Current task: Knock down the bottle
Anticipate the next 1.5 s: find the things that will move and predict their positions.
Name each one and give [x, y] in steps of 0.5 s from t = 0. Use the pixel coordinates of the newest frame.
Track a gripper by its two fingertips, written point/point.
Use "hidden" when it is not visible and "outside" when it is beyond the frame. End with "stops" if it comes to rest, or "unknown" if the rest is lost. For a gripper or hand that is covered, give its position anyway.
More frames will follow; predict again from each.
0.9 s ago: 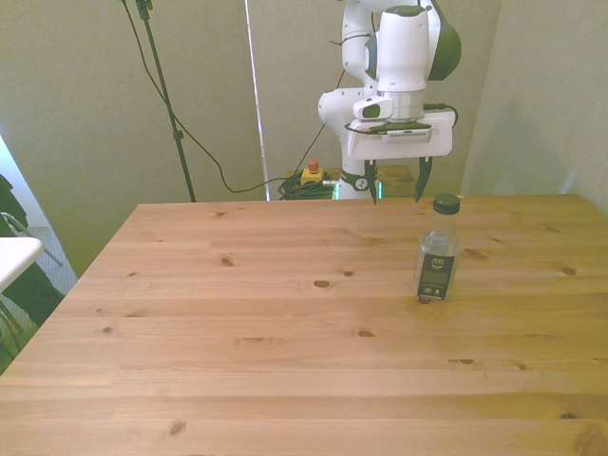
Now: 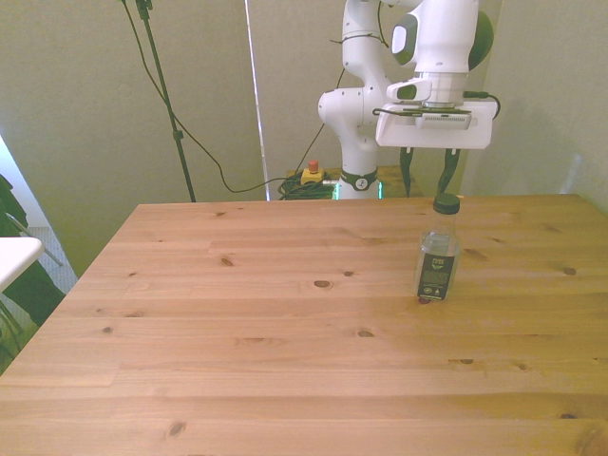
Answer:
clear bottle with dark cap: [437, 256] [437, 256] [435, 264] [413, 302]
robot gripper: [408, 197]/[438, 199] [433, 207]/[445, 208] [441, 218]/[447, 219] [404, 246]/[408, 247]

